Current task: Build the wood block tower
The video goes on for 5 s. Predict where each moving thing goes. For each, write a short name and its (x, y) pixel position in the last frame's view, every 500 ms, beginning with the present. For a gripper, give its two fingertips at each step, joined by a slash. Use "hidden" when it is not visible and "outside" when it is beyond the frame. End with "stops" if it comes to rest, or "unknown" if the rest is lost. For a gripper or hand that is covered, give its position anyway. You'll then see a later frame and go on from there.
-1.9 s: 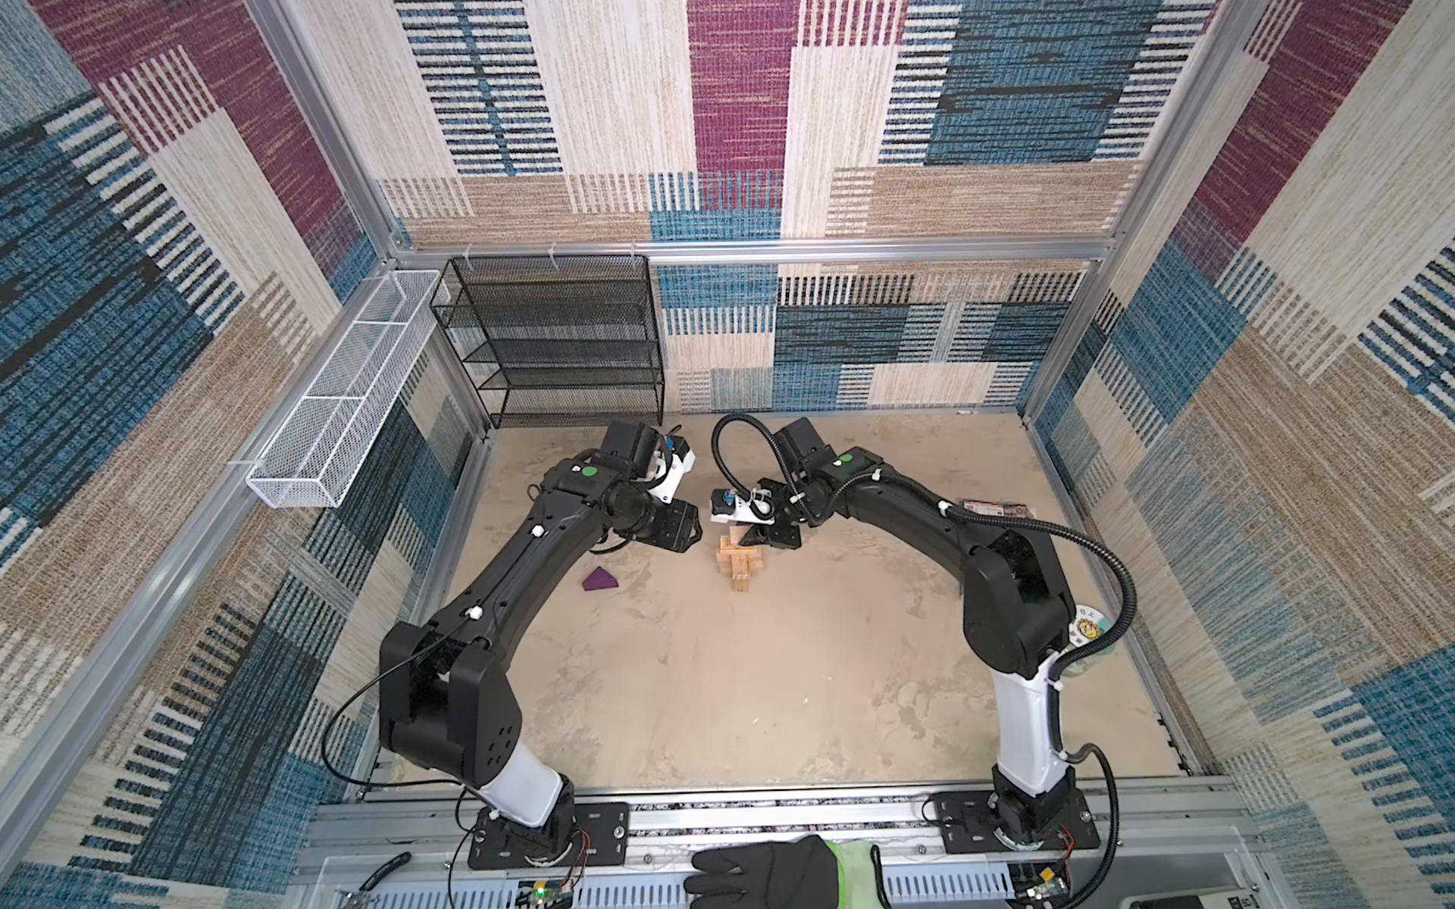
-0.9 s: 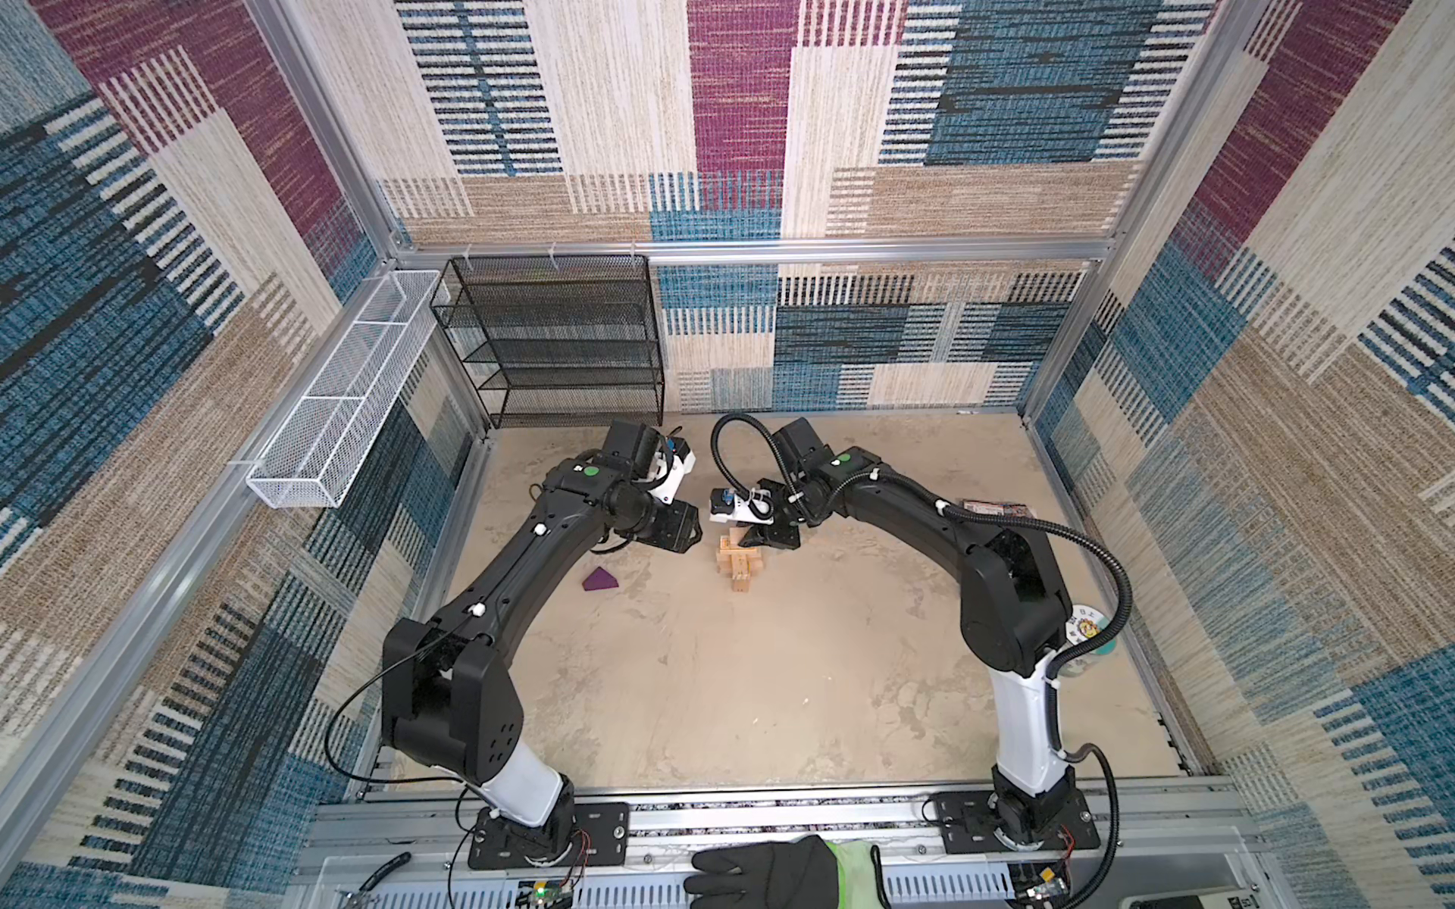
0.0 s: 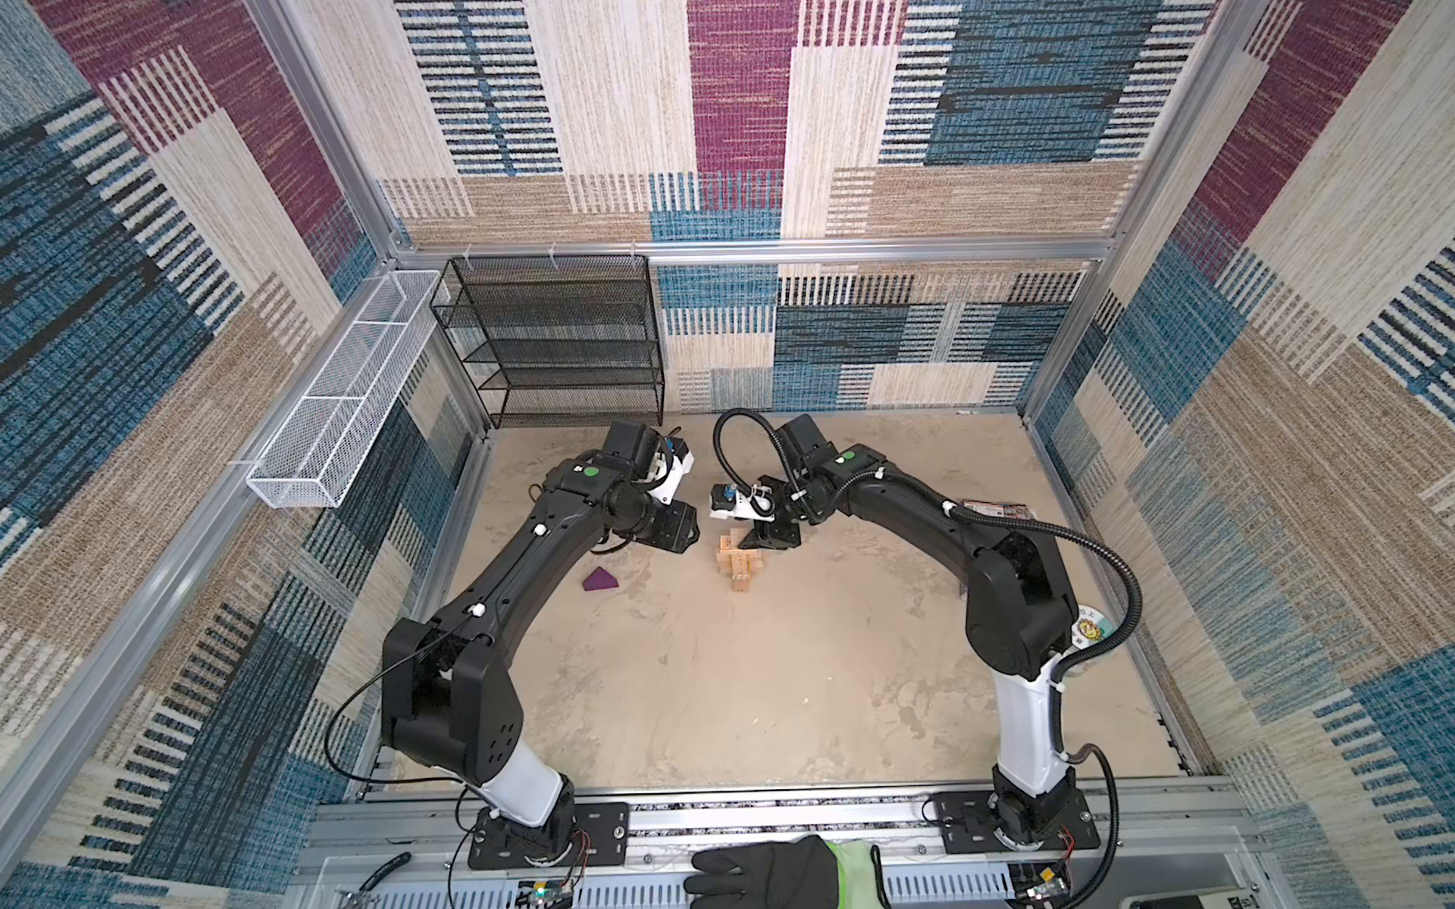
robot's left gripper: (670, 530)/(698, 537) (648, 524)/(680, 531) (590, 548)/(630, 546) (584, 567)/(627, 557) (589, 577)/(624, 569) (586, 601)/(618, 592) (587, 582)/(619, 573) (594, 583)/(623, 575) (603, 582)/(622, 576) stops
robot's right gripper: (741, 546)/(739, 519) (742, 531)/(742, 502) (740, 514)/(744, 482) (733, 522)/(737, 491) (731, 536)/(734, 506) (730, 547)/(732, 517) (729, 550)/(730, 520) (727, 554)/(728, 524) stops

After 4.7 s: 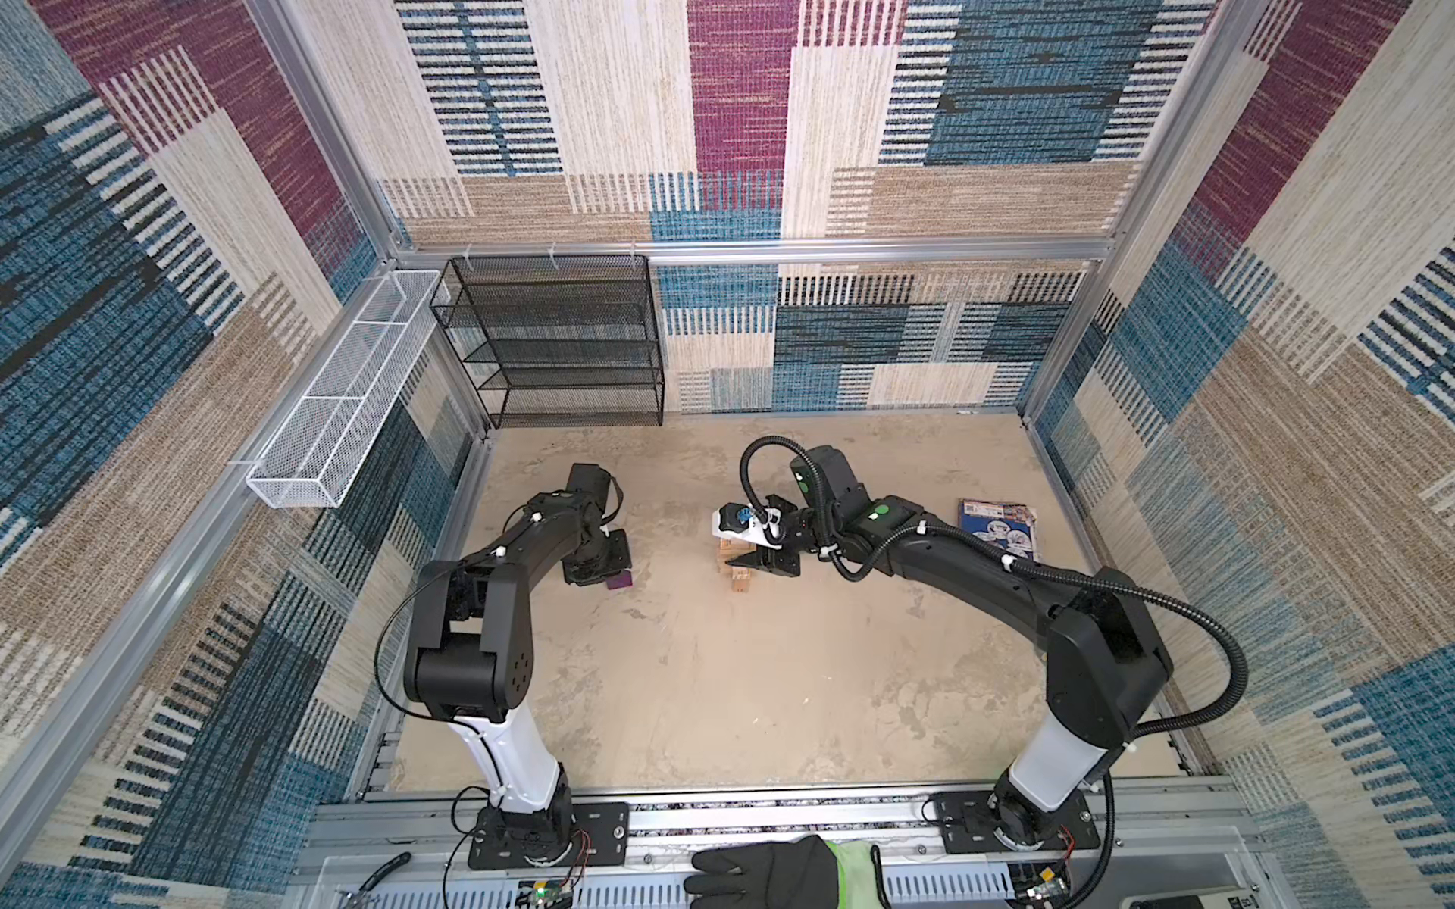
robot's left gripper: (606, 577)/(617, 574) (608, 573)/(616, 572) (607, 573)/(611, 572) (603, 571)/(615, 570) (599, 537)/(621, 541) (598, 555)/(631, 565) (622, 572)/(652, 582) (610, 590)/(640, 598) (600, 609)/(619, 615) (602, 608)/(619, 612) (607, 589)/(625, 593)

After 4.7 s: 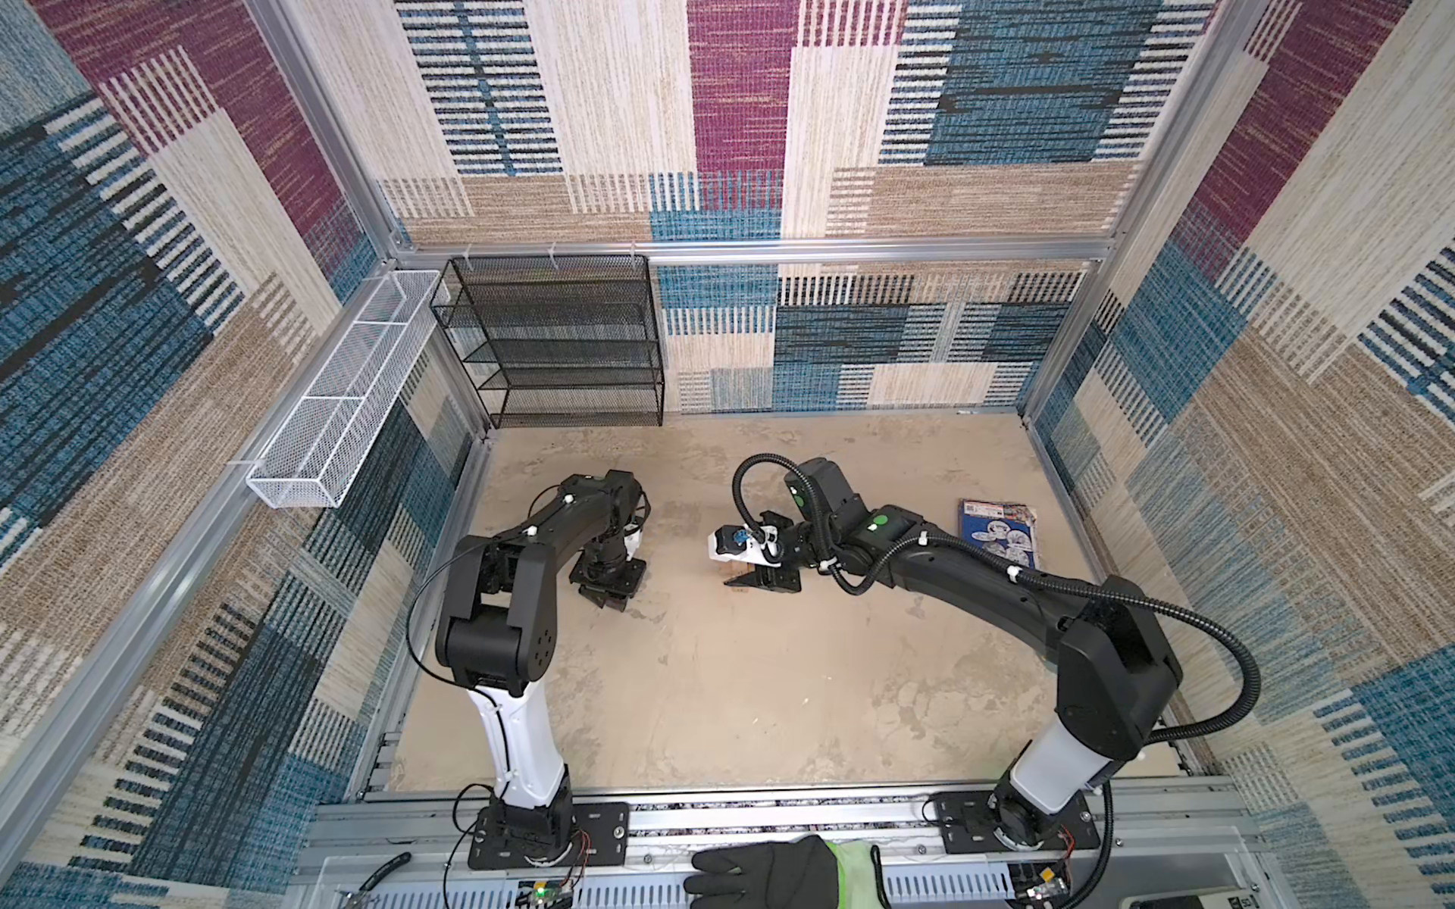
purple triangular block: hidden hidden hidden (670, 417) (680, 410) (690, 402) stops
robot's left gripper: (605, 605)/(622, 610) (613, 567)/(631, 570) (639, 481)/(657, 484) (670, 410)/(684, 418) (681, 392)/(690, 409) (698, 397)/(703, 416) (703, 400)/(708, 420) stops
robot's right gripper: (726, 583)/(724, 552) (733, 550)/(735, 517) (757, 471)/(770, 446) (755, 455)/(766, 411) (741, 449)/(734, 410) (727, 429)/(714, 395) (712, 425)/(699, 395) stops

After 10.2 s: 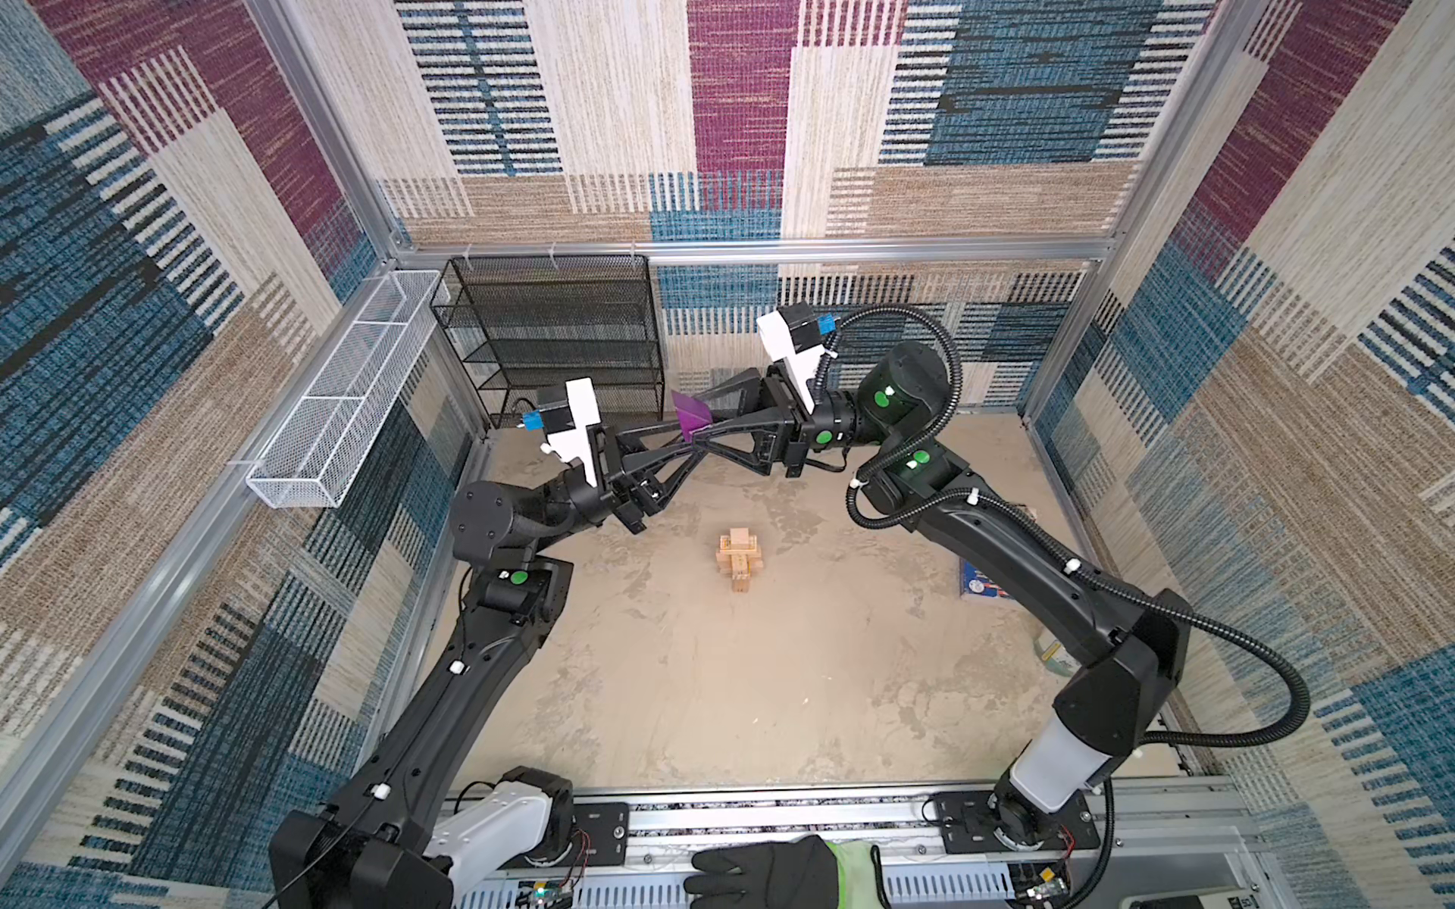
purple triangular block: (691, 416) (689, 416) (689, 418) (691, 415) (706, 417) (726, 450) (728, 483) (730, 509) (732, 522) stops
robot's left gripper: (697, 424)/(704, 441) (696, 423)/(703, 441) (695, 422)/(702, 439) (677, 415)/(705, 466) (636, 431)/(686, 460) (617, 462)/(664, 465) (621, 480)/(666, 483) (630, 494)/(671, 495) stops
robot's right gripper: (693, 436)/(684, 408) (693, 435)/(685, 409) (693, 428)/(689, 412) (695, 429)/(691, 411) (701, 411)/(704, 391) (734, 464)/(739, 445) (739, 494)/(742, 477) (736, 525)/(736, 508) (739, 534)/(739, 518) stops

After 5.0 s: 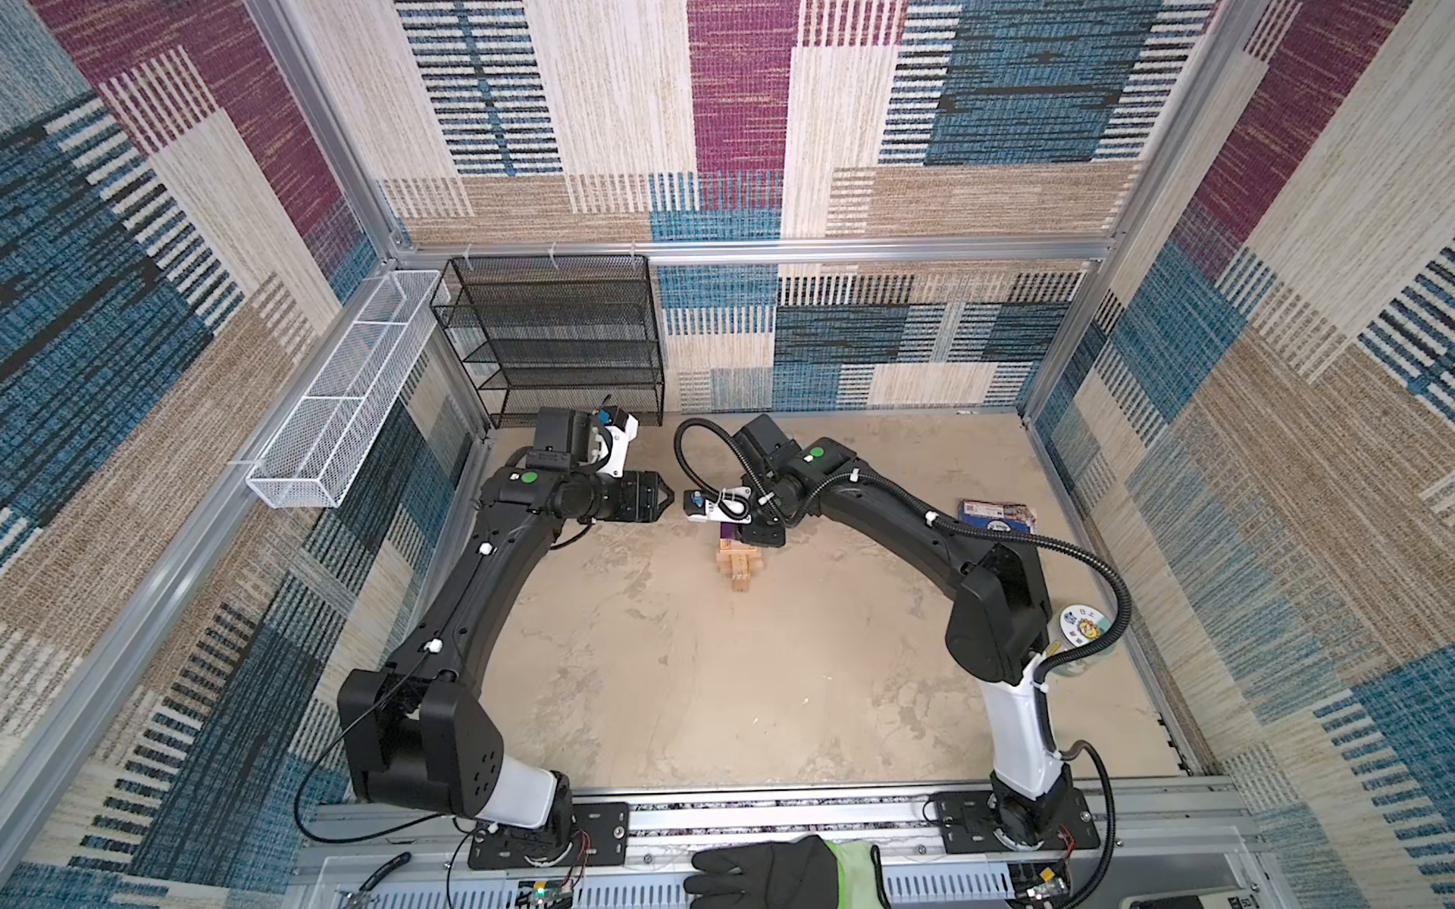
robot's left gripper: (634, 496)/(672, 497) (634, 496)/(672, 497) (634, 496)/(671, 497) (635, 495)/(671, 496) (634, 495)/(671, 496) (634, 495)/(671, 496) (634, 495)/(671, 496) (633, 496)/(670, 496) (589, 494)/(634, 492) (519, 541)/(568, 532) (541, 549)/(587, 543)
robot's right gripper: (738, 537)/(738, 521) (738, 539)/(738, 523) (738, 540)/(738, 524) (739, 541)/(739, 525) (739, 541)/(738, 523) (738, 543)/(738, 522) (739, 548)/(739, 512) (727, 534)/(728, 496) (755, 483)/(770, 431) (912, 482)/(972, 469) (919, 526)/(976, 522)

